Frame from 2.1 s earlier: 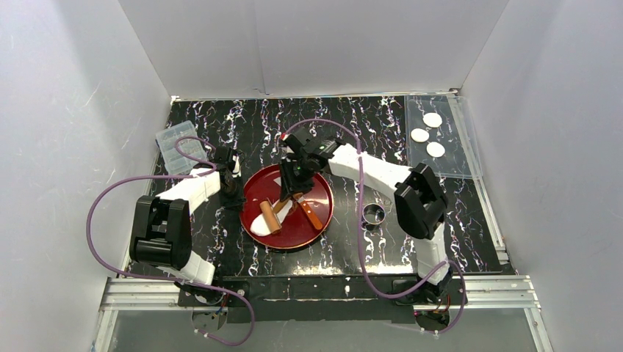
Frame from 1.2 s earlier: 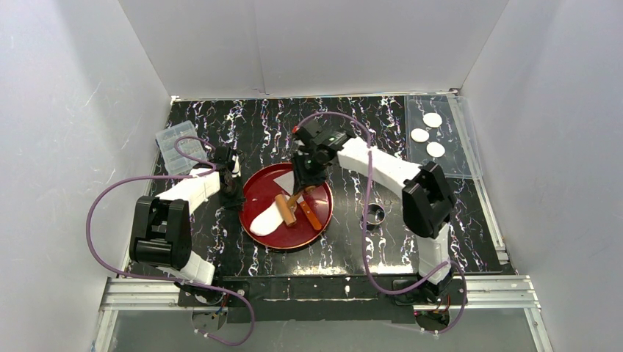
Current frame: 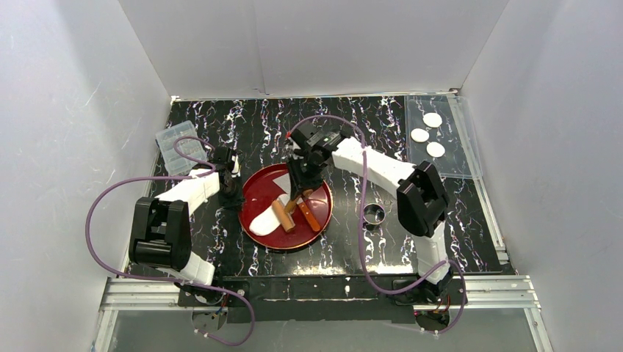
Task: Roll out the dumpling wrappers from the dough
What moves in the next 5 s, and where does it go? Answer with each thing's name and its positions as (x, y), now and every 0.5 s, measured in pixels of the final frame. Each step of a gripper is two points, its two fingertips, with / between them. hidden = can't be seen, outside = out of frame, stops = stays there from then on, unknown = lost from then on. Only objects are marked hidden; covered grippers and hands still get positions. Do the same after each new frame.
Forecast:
wooden dough roller: (290, 209) (301, 202) (274, 206) (279, 209) (300, 198) (297, 196) (282, 200) (297, 196) (298, 182) (305, 160) (301, 171)
left gripper: (236, 206)/(243, 202) (236, 206)/(243, 202) (236, 206)/(243, 202) (236, 206)/(243, 202) (236, 206)/(243, 202) (236, 206)/(243, 202) (236, 206)/(243, 202) (236, 206)/(243, 202) (237, 205)/(245, 201) (240, 194)/(247, 183) (273, 188)/(277, 168)
right gripper: (296, 193)/(305, 197) (305, 186)/(314, 191) (281, 190)/(291, 195) (284, 193)/(292, 198) (307, 182)/(315, 187) (302, 179)/(311, 184) (288, 184)/(297, 189) (302, 179)/(311, 184) (304, 166)/(312, 172) (315, 148)/(322, 156) (315, 157)/(324, 164)

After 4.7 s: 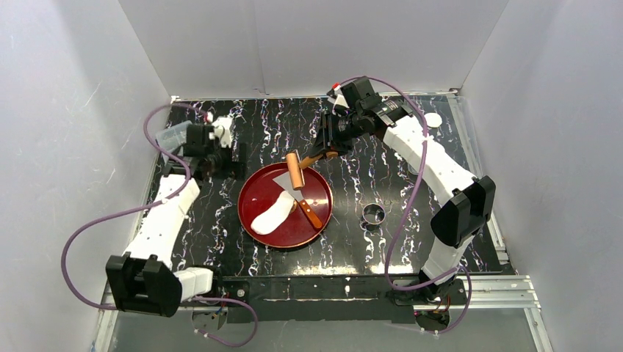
wooden dough roller: (307, 164) (295, 177) (288, 185) (281, 191) (252, 190) (243, 189) (248, 187) (256, 188) (261, 192) stops
left gripper: (240, 178)/(244, 159) (299, 196)/(304, 174) (298, 185)/(303, 172) (292, 187)/(297, 175) (255, 180)/(263, 177) (236, 176)/(246, 175) (239, 175)/(248, 172) (241, 175)/(253, 168) (232, 169)/(250, 160) (233, 166)/(250, 158) (243, 174)/(259, 170)
right gripper: (315, 152)/(323, 159) (315, 161)/(324, 168) (316, 168)/(326, 174) (313, 159)/(326, 169) (326, 152)/(345, 163) (348, 168)/(373, 176) (369, 190)/(392, 199) (379, 206)/(396, 215) (376, 209)/(385, 215) stops

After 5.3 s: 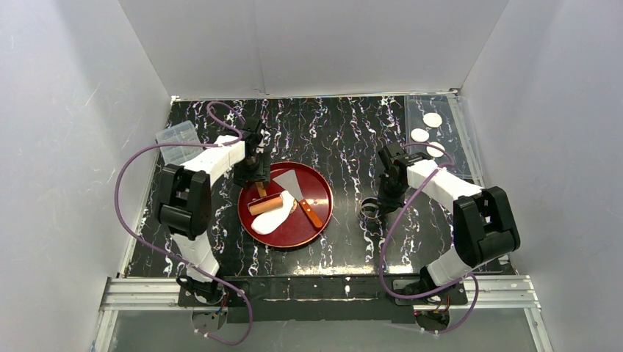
wooden dough roller: (262, 192) (254, 187) (230, 182) (204, 210) stops
white dough piece: (274, 214) (271, 214) (271, 215) (271, 215) (276, 216) (284, 217) (293, 219) (299, 220) stops
round red tray: (286, 205) (284, 206) (283, 207) (283, 207) (288, 207) (297, 208) (305, 209) (311, 209) stops
metal ring cutter: (370, 208) (370, 204) (358, 190) (323, 180) (313, 188) (307, 196) (302, 205) (300, 211) (303, 213) stops
scraper with orange handle: (298, 197) (297, 198) (296, 200) (296, 200) (301, 201) (310, 201) (318, 202) (324, 202) stops
left gripper: (251, 184)/(267, 181) (245, 181)/(258, 179) (221, 173)/(232, 171) (192, 196)/(206, 190) (207, 193)/(224, 183) (229, 192)/(242, 180) (252, 191)/(261, 177) (271, 197)/(276, 185) (287, 211)/(293, 206) (289, 213)/(296, 209) (290, 216)/(297, 212)
right gripper: (376, 205)/(383, 210) (375, 201)/(382, 206) (365, 188)/(371, 193) (331, 175)/(337, 181) (321, 184)/(327, 189) (315, 192)/(321, 197) (309, 200)/(316, 204) (306, 205)/(313, 209) (309, 206)/(315, 209) stops

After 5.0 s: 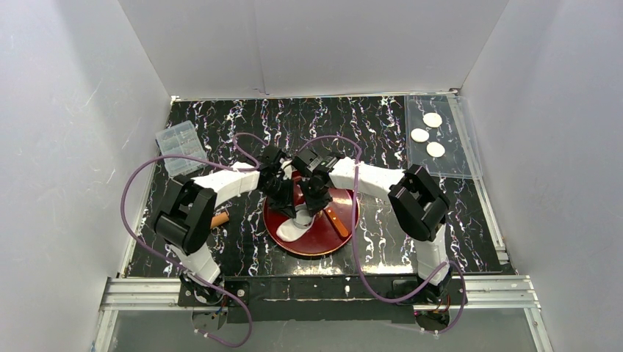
metal ring cutter: (304, 217) (305, 217) (305, 217) (303, 216) (303, 216) (302, 213) (300, 210) (299, 208) (299, 208) (302, 211) (294, 204)
left gripper: (290, 216)/(297, 212) (291, 217)/(298, 213) (291, 217)/(298, 213) (290, 216)/(296, 212) (290, 215)/(297, 212) (290, 213)/(296, 209) (288, 210)/(294, 206) (286, 207)/(293, 204) (285, 207)/(292, 204) (288, 210)/(295, 207) (281, 204)/(287, 202)
right gripper: (310, 210)/(316, 213) (311, 212)/(318, 215) (311, 212)/(318, 215) (310, 212)/(317, 214) (310, 211)/(317, 214) (309, 207)/(316, 210) (307, 205)/(314, 208) (306, 203)/(312, 206) (306, 203)/(312, 206) (308, 205)/(315, 208) (301, 200)/(308, 203)

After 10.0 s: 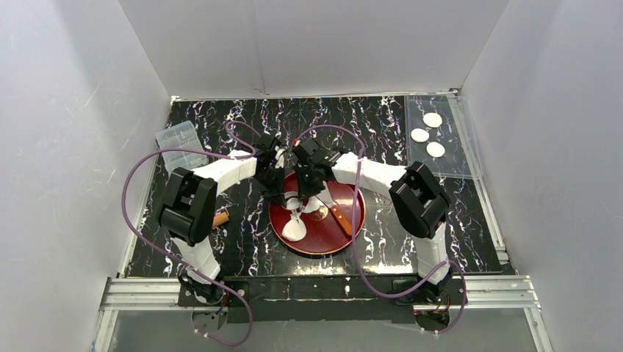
white dough piece: (298, 219) (294, 218) (292, 217) (293, 217) (293, 217) (293, 217) (293, 214) (297, 204) stops
metal ring cutter: (293, 202) (288, 199) (287, 199) (286, 198) (285, 192) (267, 187) (236, 184) (235, 187) (236, 187) hidden hidden
scraper with orange handle: (330, 204) (327, 204) (324, 203) (323, 202) (323, 202) (323, 201) (323, 198) (331, 195) (329, 180) (313, 195) (308, 196)
left gripper: (278, 201)/(285, 198) (275, 200)/(282, 197) (273, 198)/(280, 196) (272, 195)/(279, 193) (271, 190)/(278, 188) (254, 186)/(261, 183) (223, 183)/(230, 179) (226, 183)/(234, 175) (267, 184)/(274, 169) (312, 203)/(317, 191) (317, 205)/(322, 194)
right gripper: (300, 196)/(307, 199) (302, 195)/(316, 195) (316, 201)/(333, 198) (325, 210)/(342, 206) (328, 213)/(343, 208) (334, 218)/(346, 212) (337, 220)/(348, 215) (338, 215)/(348, 211) (336, 204)/(345, 202) (324, 202)/(334, 205) (323, 189)/(340, 196)

